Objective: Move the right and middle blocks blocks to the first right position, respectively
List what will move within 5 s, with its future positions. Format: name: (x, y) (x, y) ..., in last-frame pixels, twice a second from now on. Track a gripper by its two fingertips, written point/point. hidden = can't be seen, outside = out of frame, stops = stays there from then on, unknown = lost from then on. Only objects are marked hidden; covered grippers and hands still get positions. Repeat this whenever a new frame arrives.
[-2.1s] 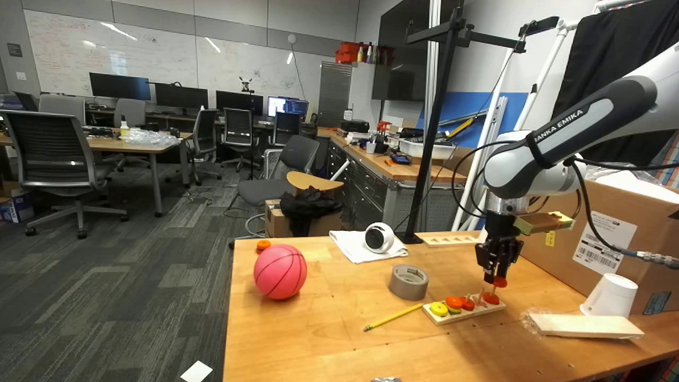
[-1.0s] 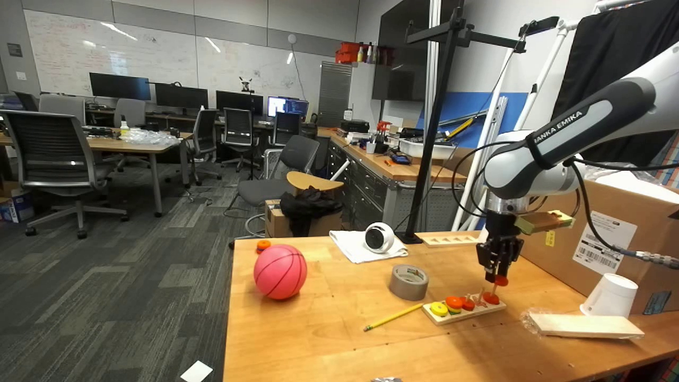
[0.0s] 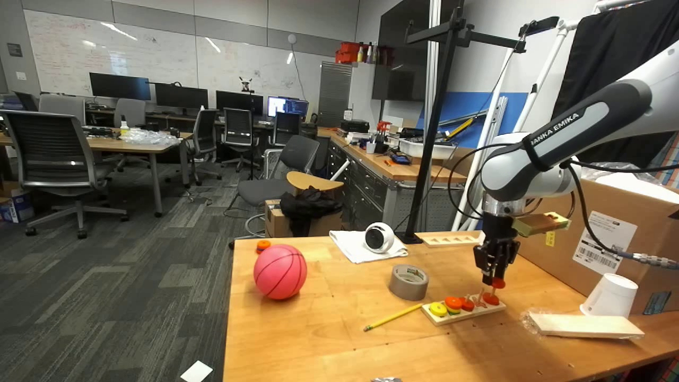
red disc block: (498, 282) (494, 290) (491, 297) stops
gripper: (499, 280)/(489, 284) (499, 286)/(489, 289) (506, 279)/(484, 287) (507, 262)/(484, 270) (494, 264)/(480, 274) (497, 268)/(502, 285) (500, 263)/(518, 284) (499, 264)/(519, 286) (483, 263)/(510, 289) (461, 274)/(492, 300) (451, 280)/(482, 304)

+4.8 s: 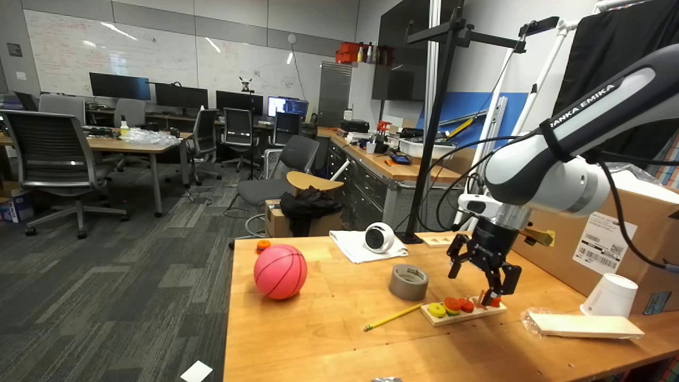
red disc block: (492, 297) (492, 297) (492, 297) (492, 297) (492, 297) (489, 295) (487, 294) (487, 293) (486, 293) (484, 291) (481, 289)
gripper: (453, 280)/(485, 305) (452, 281)/(484, 305) (451, 290)/(484, 313) (452, 294)/(485, 317) (452, 295)/(483, 318) (454, 301)/(471, 314) (452, 302)/(470, 314) (451, 301)/(471, 314) (447, 296)/(476, 315) (451, 301)/(466, 310) (449, 300)/(464, 309)

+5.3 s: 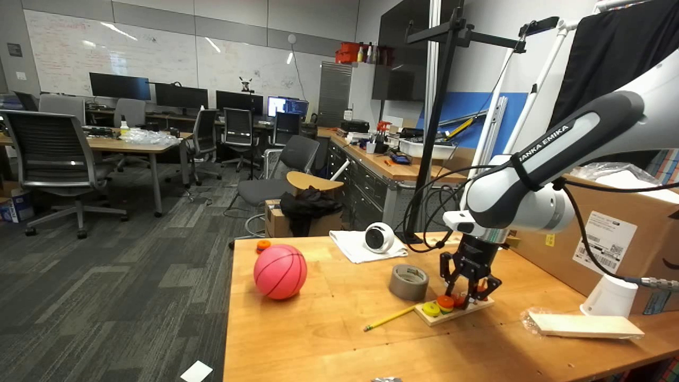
red disc block: (457, 300) (457, 289) (456, 278) (465, 271) (473, 267) (474, 270) (476, 270) (478, 271) (478, 273) (477, 277) (475, 282)
gripper: (449, 298)/(464, 308) (446, 286)/(460, 296) (447, 277)/(461, 286) (461, 270)/(475, 279) (465, 265)/(478, 273) (466, 269)/(479, 277) (468, 268)/(482, 277) (470, 269)/(484, 278) (469, 271)/(483, 279) (470, 274)/(484, 283) (466, 270)/(495, 289)

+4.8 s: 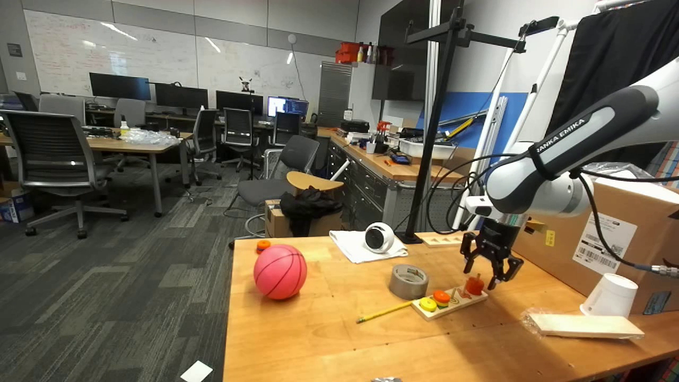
gray duct tape roll: (408, 282) (408, 282) (408, 282) (408, 282) (408, 282) (408, 282) (408, 282) (404, 281) (396, 276) stops
gripper: (468, 274)/(491, 289) (460, 265)/(491, 286) (436, 262)/(465, 284) (430, 272)/(460, 294) (432, 280)/(463, 302) (433, 282)/(464, 305) (432, 289)/(464, 312) (425, 288)/(457, 310) (411, 286)/(442, 306) (416, 285)/(447, 305) (430, 281)/(459, 301)

